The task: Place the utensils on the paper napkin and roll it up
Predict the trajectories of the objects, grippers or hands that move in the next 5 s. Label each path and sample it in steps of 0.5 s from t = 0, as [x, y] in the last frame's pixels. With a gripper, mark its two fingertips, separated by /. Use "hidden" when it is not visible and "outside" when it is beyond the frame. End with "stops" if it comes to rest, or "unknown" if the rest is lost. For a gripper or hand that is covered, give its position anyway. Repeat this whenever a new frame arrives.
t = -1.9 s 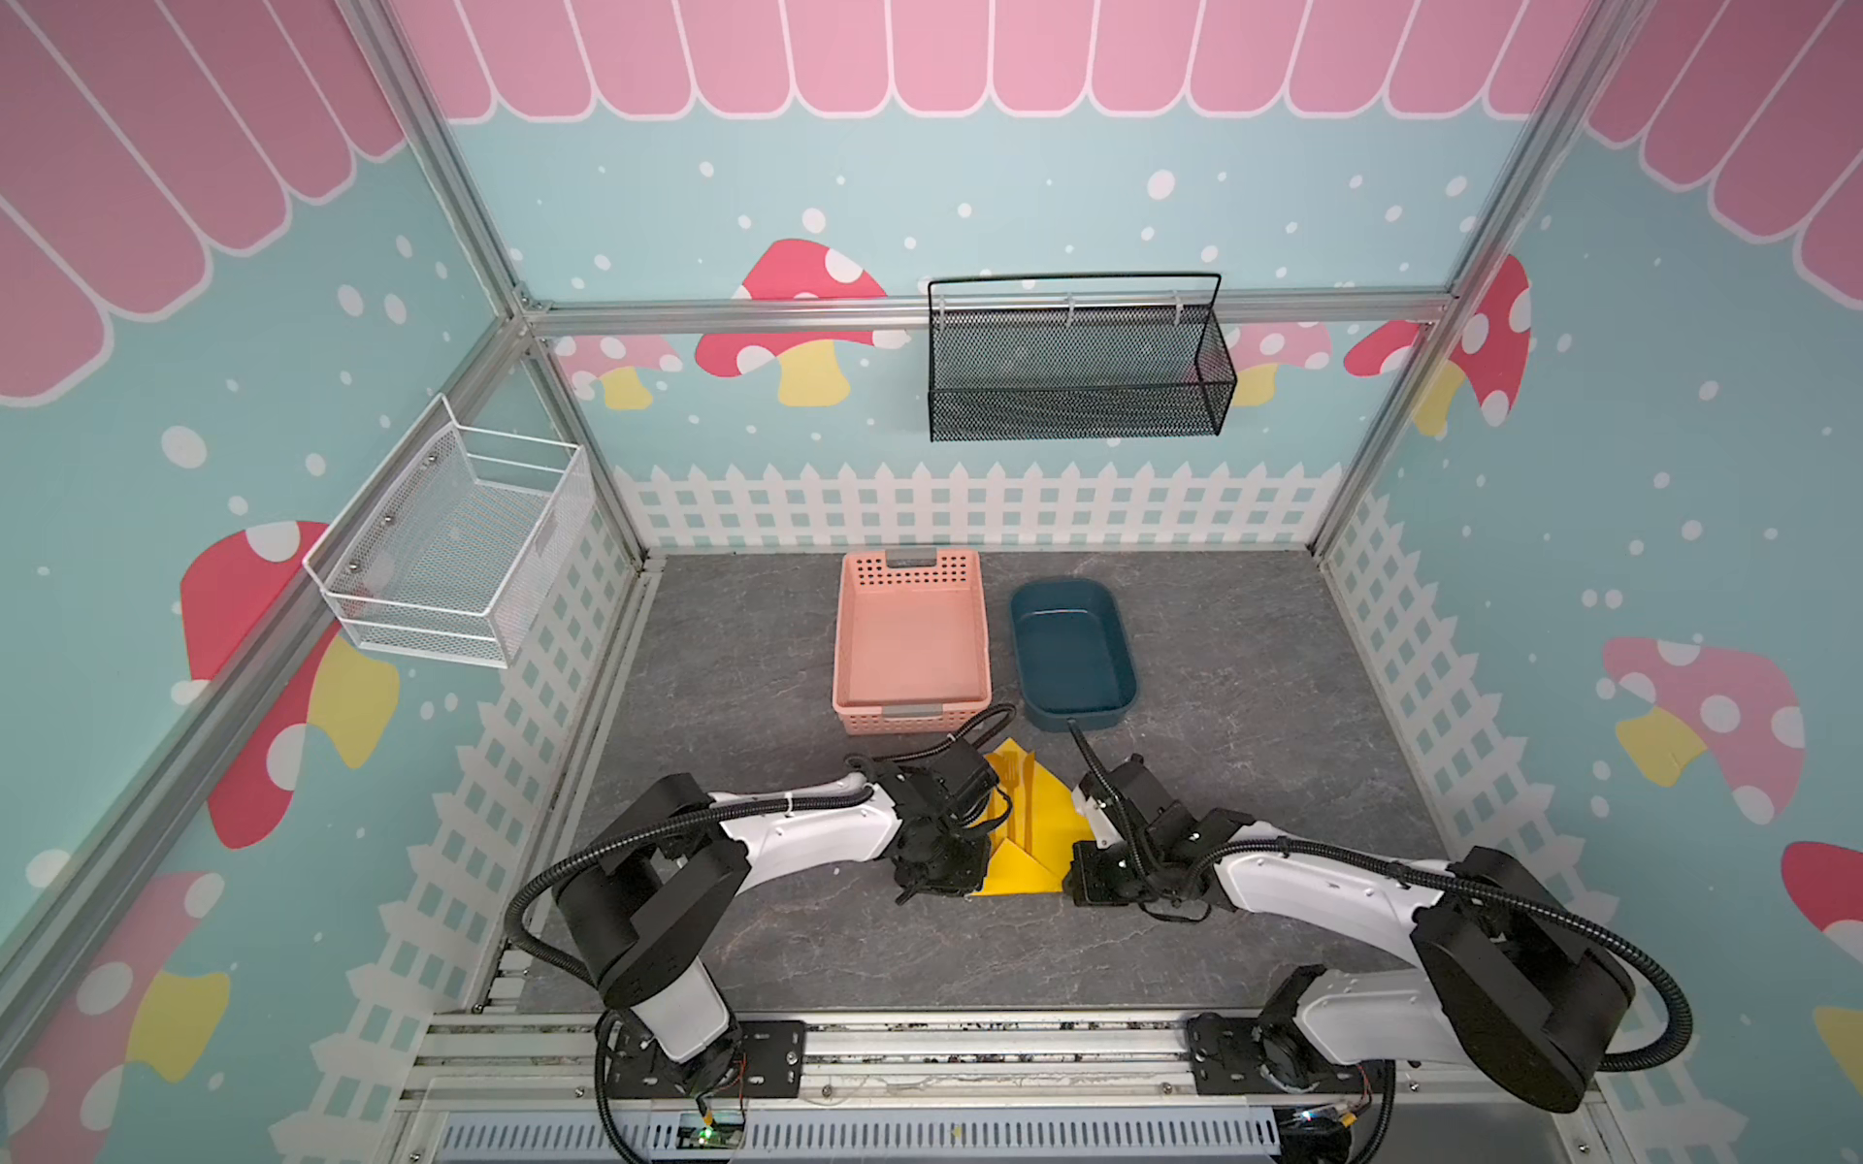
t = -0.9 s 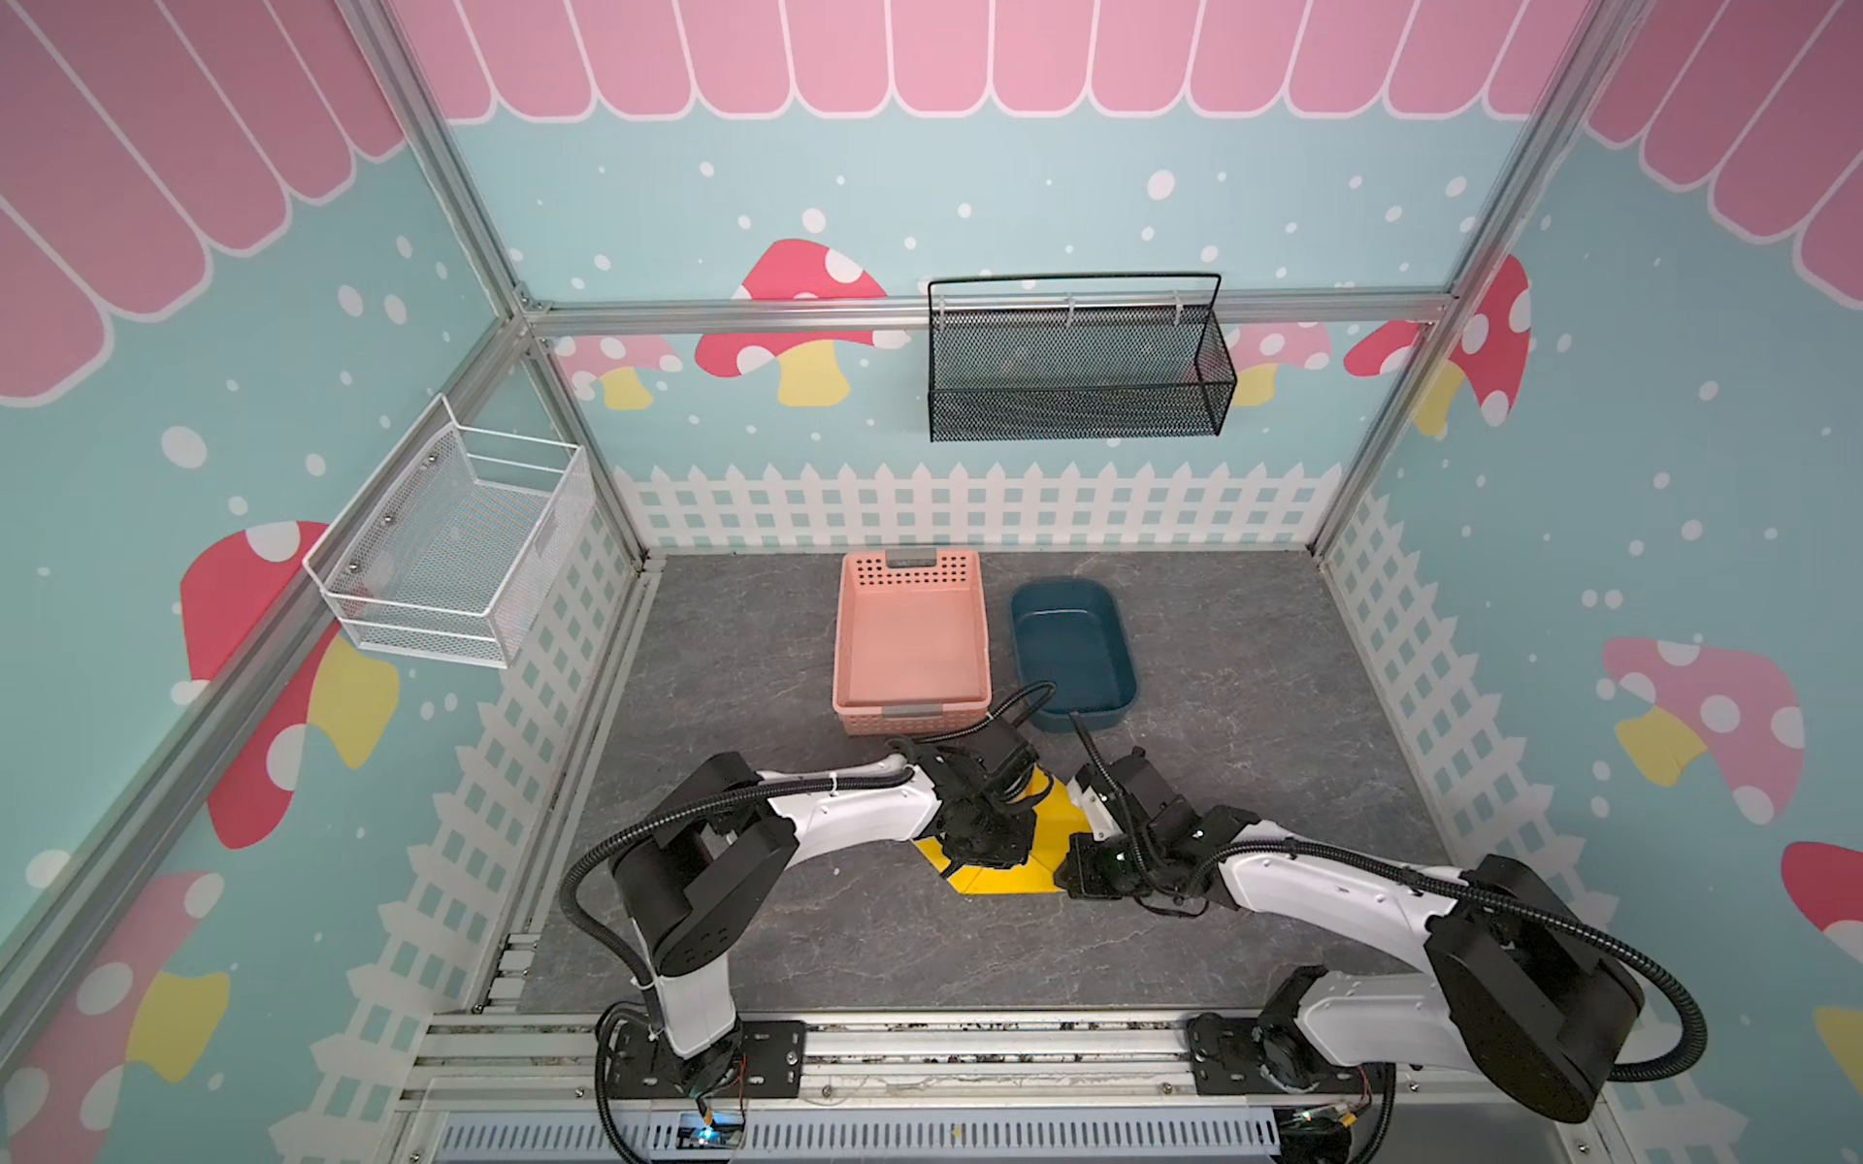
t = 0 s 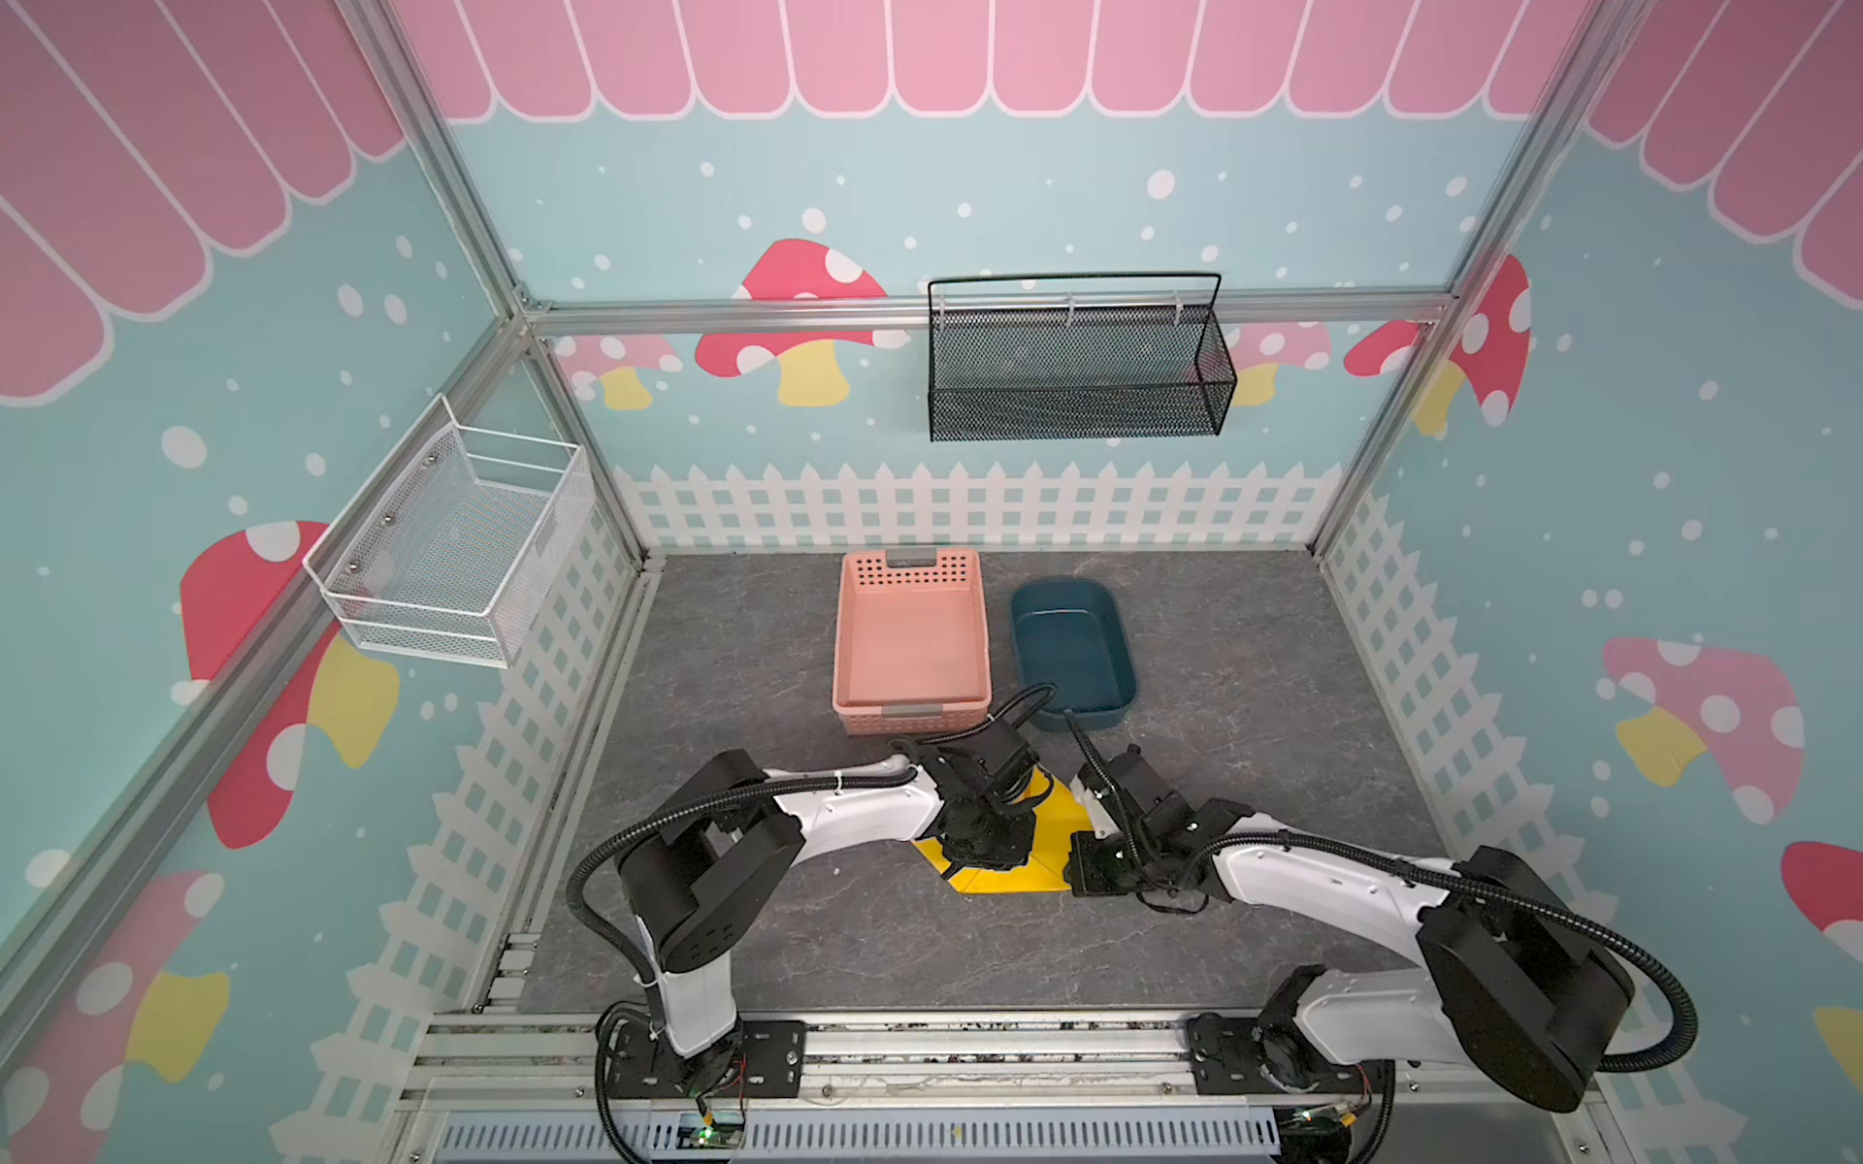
robot's right gripper: [1066, 876]/[1067, 876] [1070, 869]/[1071, 869] [1076, 869]/[1079, 869] [1089, 860]/[1109, 867] [1089, 851]/[1107, 864] [1089, 849]/[1101, 864] [1090, 843]/[1099, 857] [1092, 834]/[1100, 845] [1097, 821]/[1103, 827] [1106, 818]/[1107, 819] [1111, 812]/[1112, 813]

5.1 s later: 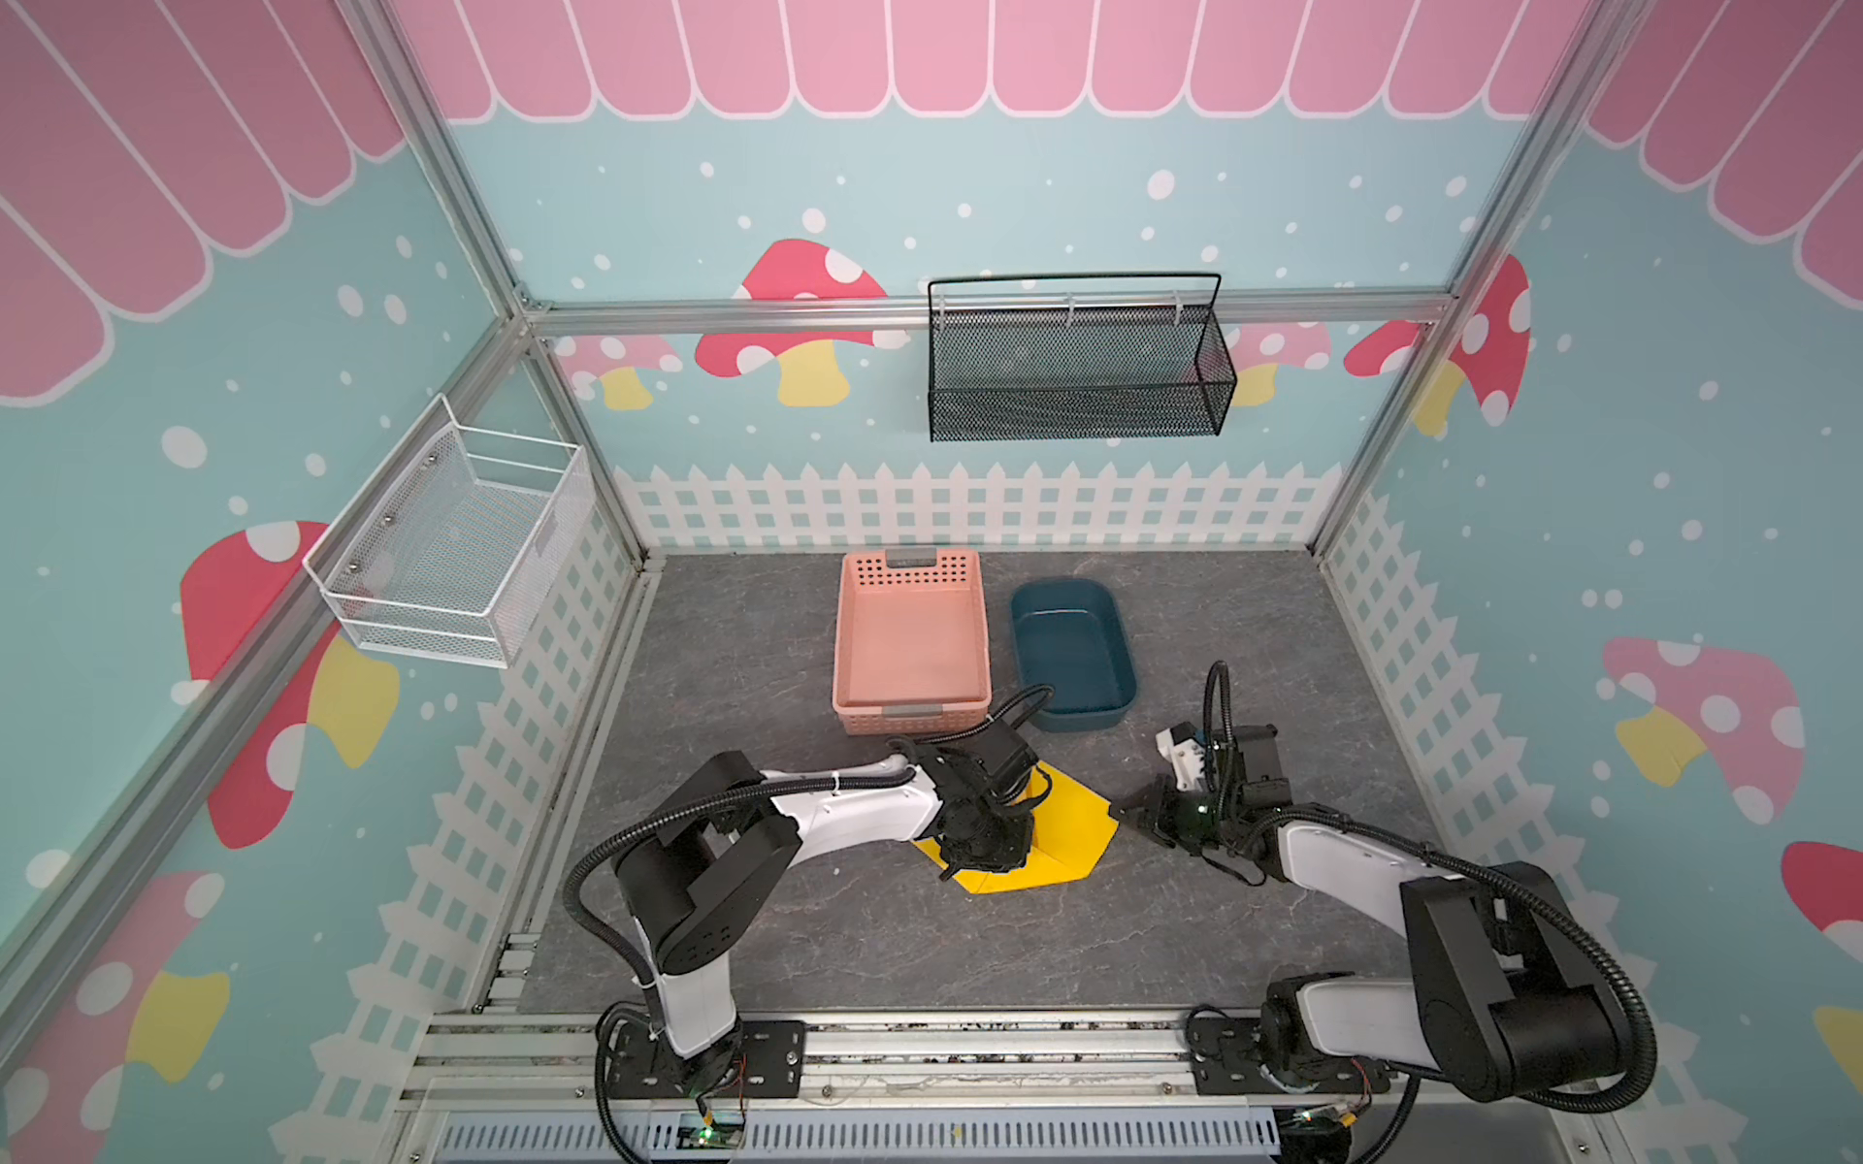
robot's left gripper: [1016, 863]/[1017, 863] [1016, 863]/[1017, 863] [1017, 862]/[1018, 862] [1002, 865]/[1003, 865] [1001, 862]/[1002, 862] [979, 868]/[980, 868] stops
robot's right gripper: [1111, 810]/[1112, 811] [1094, 810]/[1095, 810] [1054, 812]/[1055, 813] [1030, 812]/[1031, 812] [1008, 812]/[1009, 813] [999, 808]/[1000, 808] [987, 811]/[988, 811] [981, 812]/[982, 813] [974, 817]/[975, 817] stops

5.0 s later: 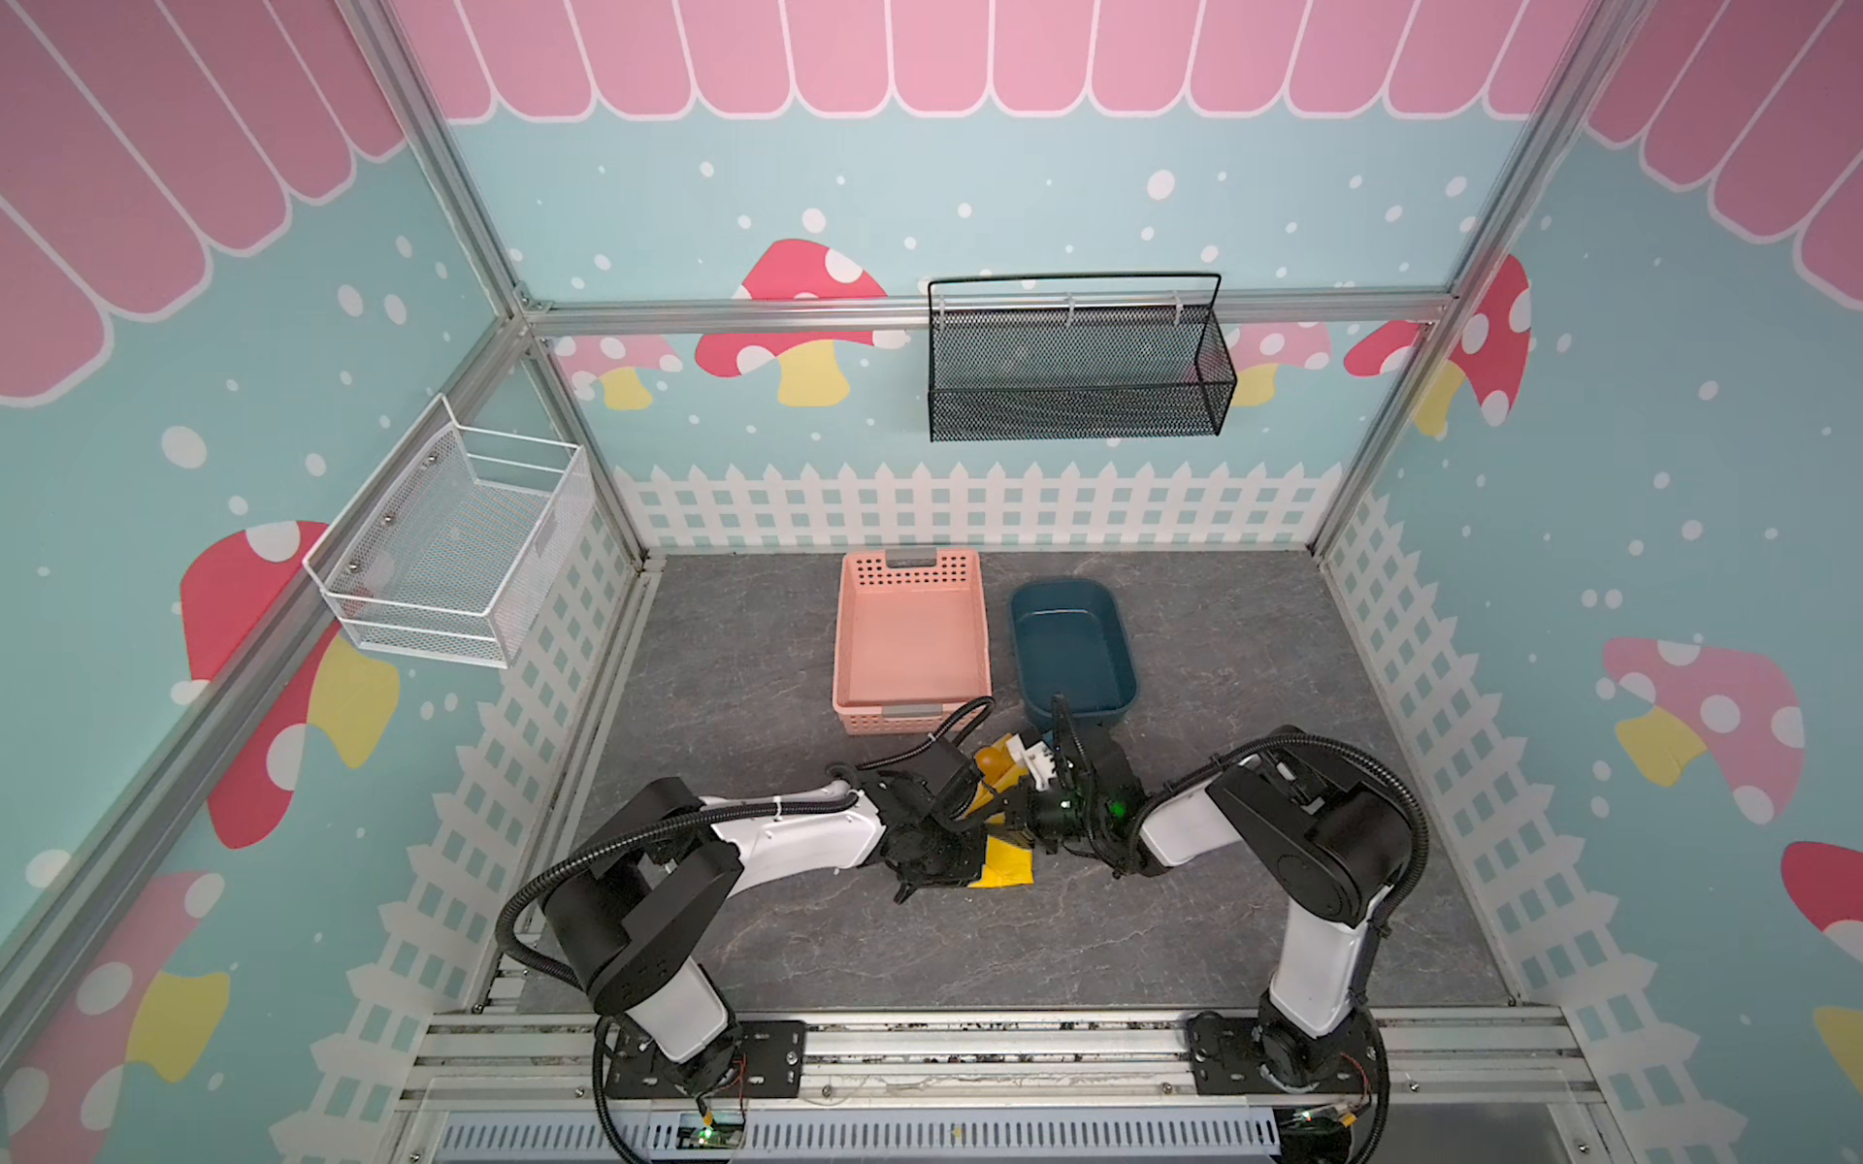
robot's left gripper: [976, 875]/[977, 875] [976, 875]/[977, 875] [948, 838]/[949, 837] [957, 821]/[958, 821] [965, 829]/[966, 829] [963, 836]/[964, 836] [965, 835]/[966, 835] [967, 835]/[968, 835] [967, 835]/[968, 835] [966, 837]/[967, 836] [987, 820]/[988, 820]
robot's right gripper: [967, 820]/[968, 821] [965, 820]/[970, 825] [960, 821]/[970, 829] [967, 832]/[968, 832] [968, 832]/[968, 833] [967, 831]/[968, 832] [967, 814]/[968, 815] [1005, 854]/[1006, 854] [1023, 867]/[1024, 868] stops

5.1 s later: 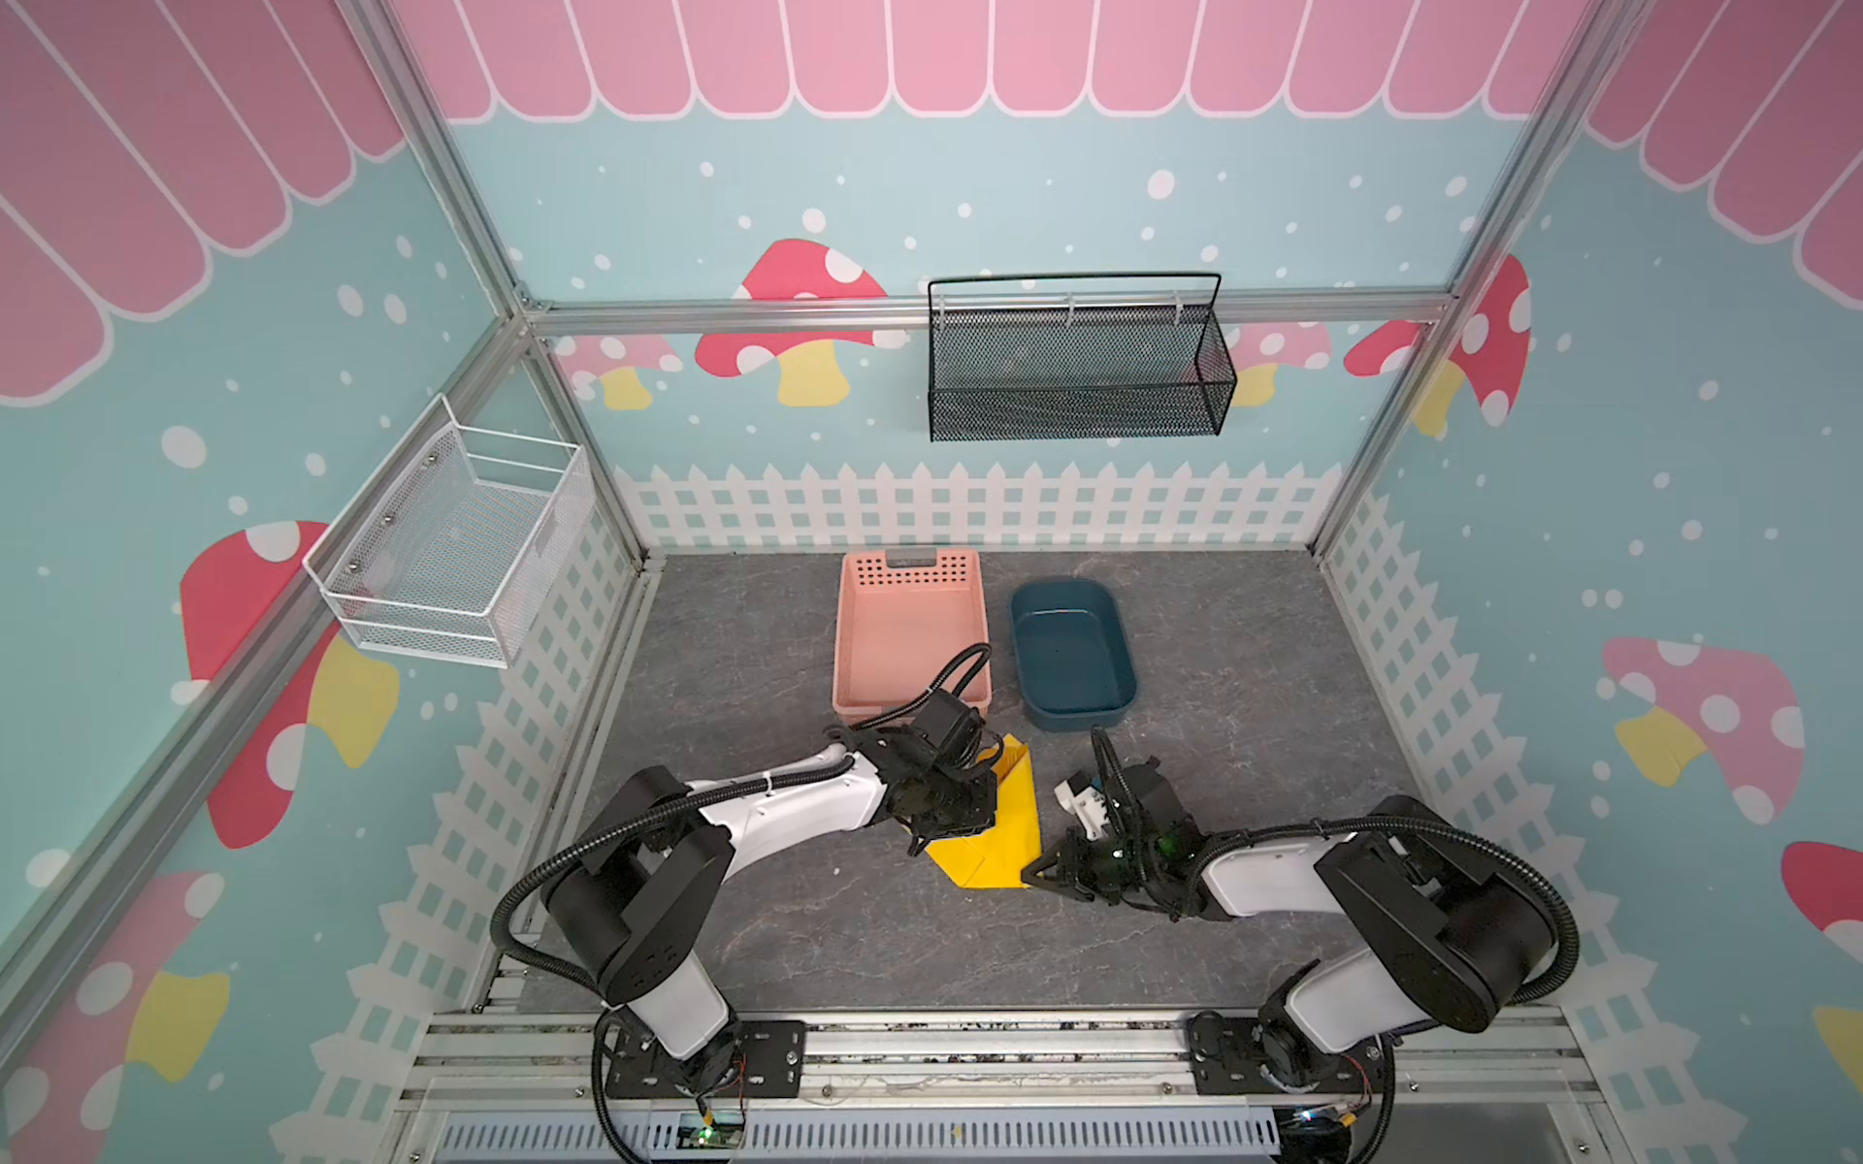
robot's right gripper: [1023, 876]/[1024, 877] [1024, 876]/[1025, 877] [1026, 876]/[1027, 876] [1008, 827]/[1009, 827] [1000, 826]/[1001, 826] [999, 831]/[999, 832] [999, 831]/[999, 832] [999, 831]/[999, 832] [998, 830]/[999, 831] [1026, 834]/[1026, 834] [1037, 865]/[1037, 866]

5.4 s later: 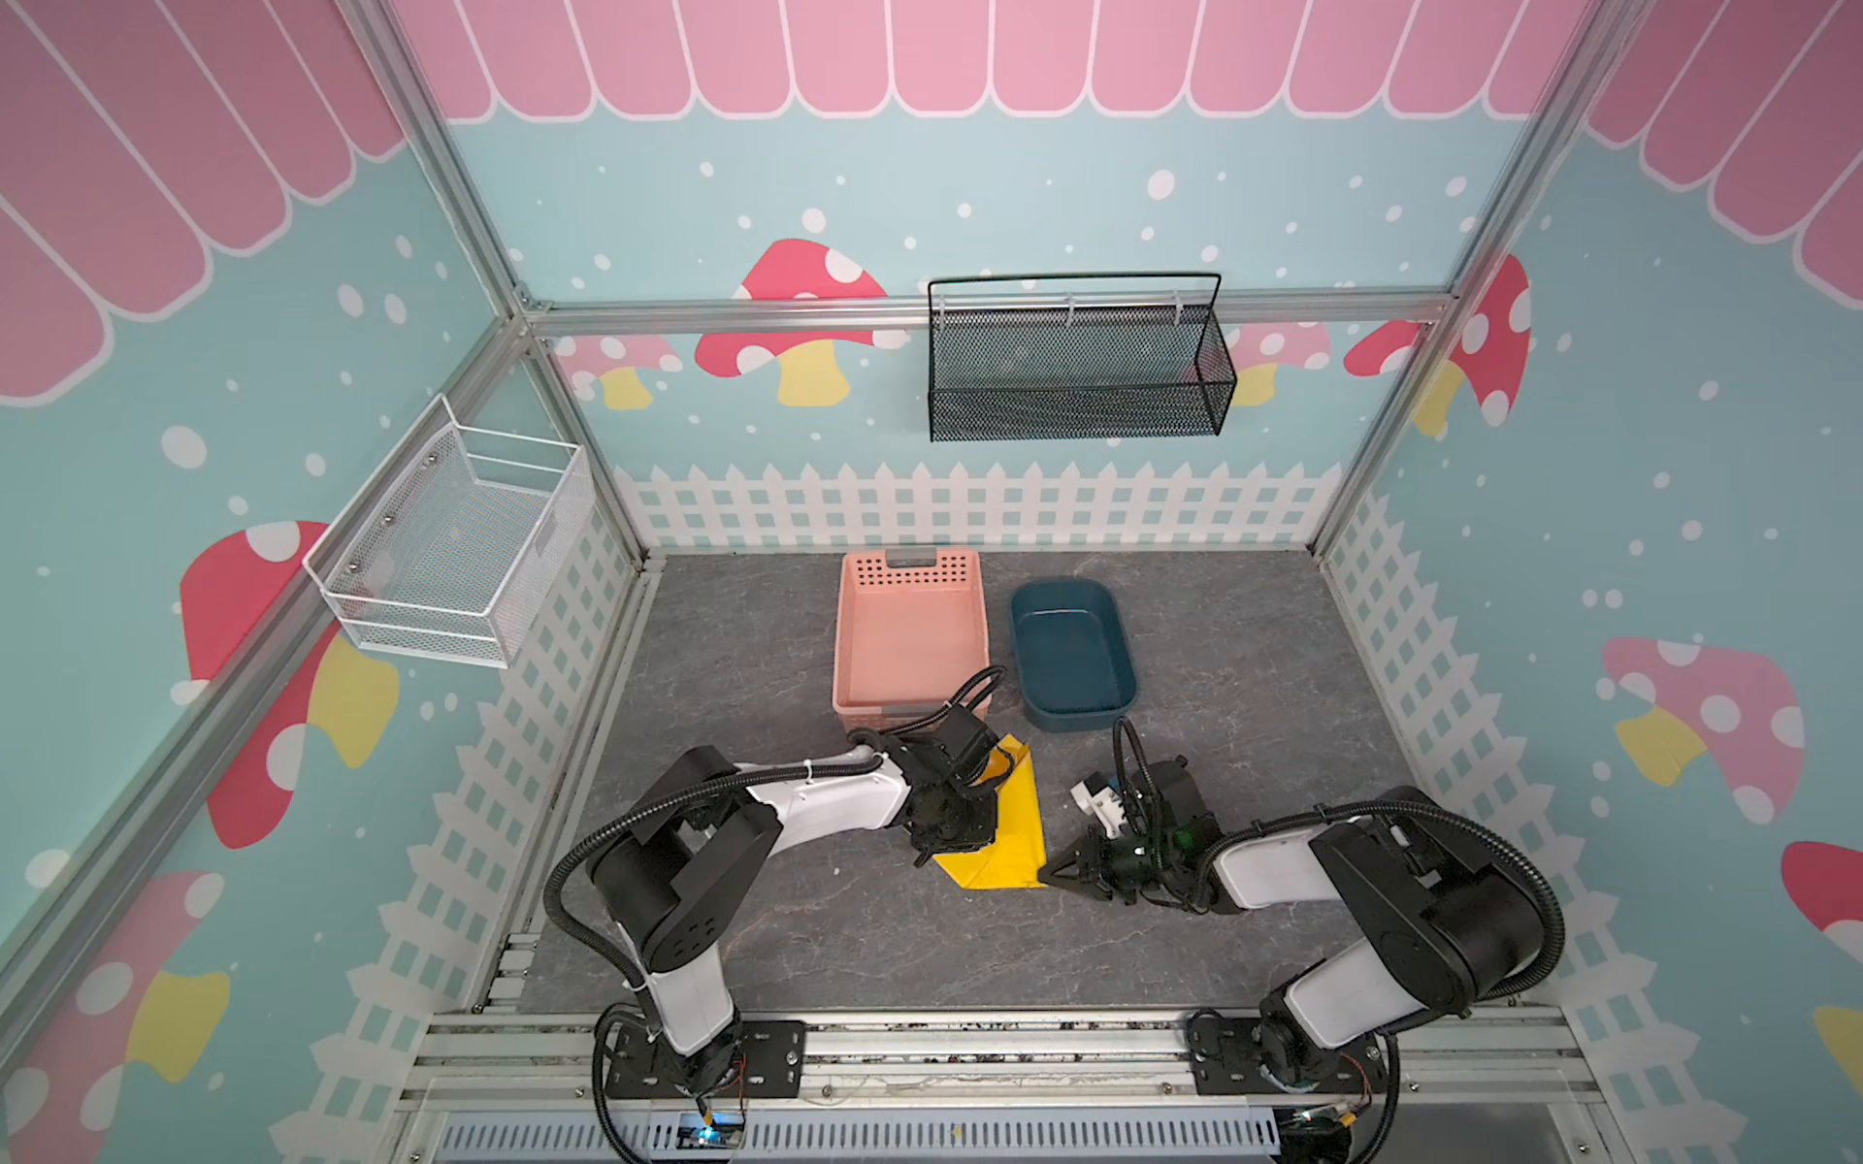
robot's right gripper: [1040, 876]/[1040, 877] [1035, 847]/[1036, 848] [1027, 849]/[1028, 850] [1031, 846]/[1032, 847] [1028, 833]/[1029, 834] [1024, 814]/[1025, 815] [1025, 820]/[1026, 820] [1023, 802]/[1024, 803] [1024, 800]/[1025, 801] [1015, 785]/[1016, 785] [1030, 771]/[1030, 771]

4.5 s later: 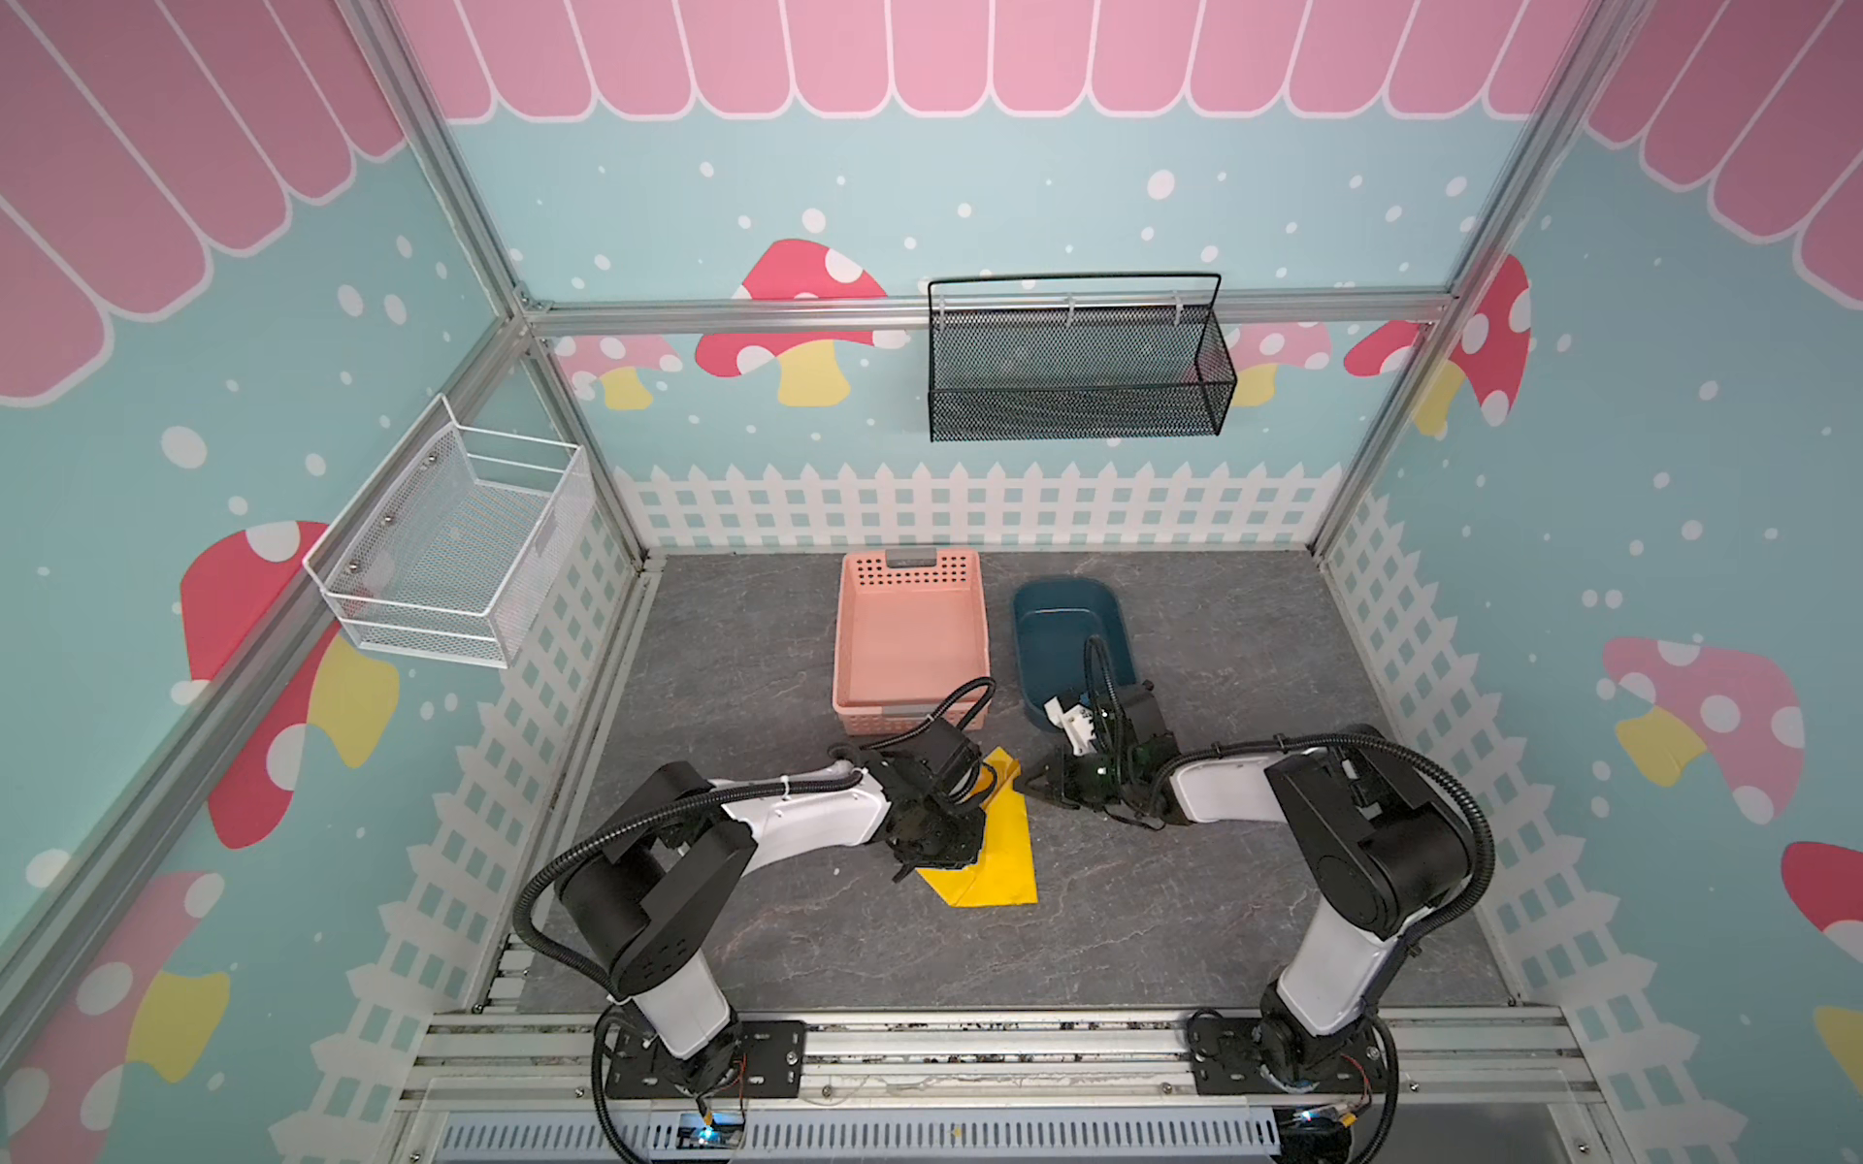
robot's right gripper: [1015, 785]/[1016, 785] [1030, 771]/[1031, 771] [1041, 708]/[1042, 709] [1045, 694]/[1046, 694] [1071, 749]/[1072, 749] [1064, 789]/[1065, 790] [1035, 809]/[1036, 810] [1027, 818]/[1028, 818] [1029, 818]/[1030, 819] [1027, 808]/[1028, 809] [1026, 799]/[1027, 799]

